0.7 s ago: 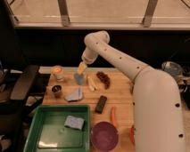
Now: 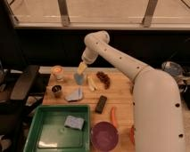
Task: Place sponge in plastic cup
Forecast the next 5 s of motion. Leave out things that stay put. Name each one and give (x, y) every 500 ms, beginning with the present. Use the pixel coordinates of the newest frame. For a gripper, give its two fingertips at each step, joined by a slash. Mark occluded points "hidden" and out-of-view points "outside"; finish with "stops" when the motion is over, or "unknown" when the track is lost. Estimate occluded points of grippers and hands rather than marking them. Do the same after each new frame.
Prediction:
robot's right gripper: (80, 74)/(90, 62) (80, 74)/(90, 62) (80, 74)/(90, 62) (80, 74)/(89, 62) (80, 81)/(87, 67) (76, 93)/(82, 76) (76, 109)/(80, 90) (76, 110)/(80, 90) (74, 119)/(76, 98) (71, 131)/(71, 109) (72, 136)/(75, 115)

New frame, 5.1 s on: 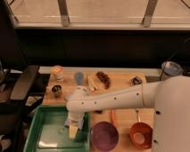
light blue sponge: (75, 122) (74, 124) (76, 119) (83, 106) (87, 87) (84, 72) (84, 71) (83, 69) (81, 69) (79, 71) (78, 73)
robot's right gripper: (72, 137)/(75, 116) (73, 135)/(75, 119) (75, 121)/(76, 118) (81, 105)/(81, 104) (85, 84)/(86, 83) (84, 68)/(84, 67) (84, 66)/(85, 65) (83, 65)/(84, 64) (81, 65)/(81, 64) (79, 68)/(79, 67) (79, 70)/(79, 69)

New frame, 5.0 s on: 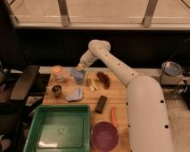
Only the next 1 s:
robot's right gripper: (79, 70)/(79, 69) (78, 72)/(81, 68) (76, 74)/(84, 65)

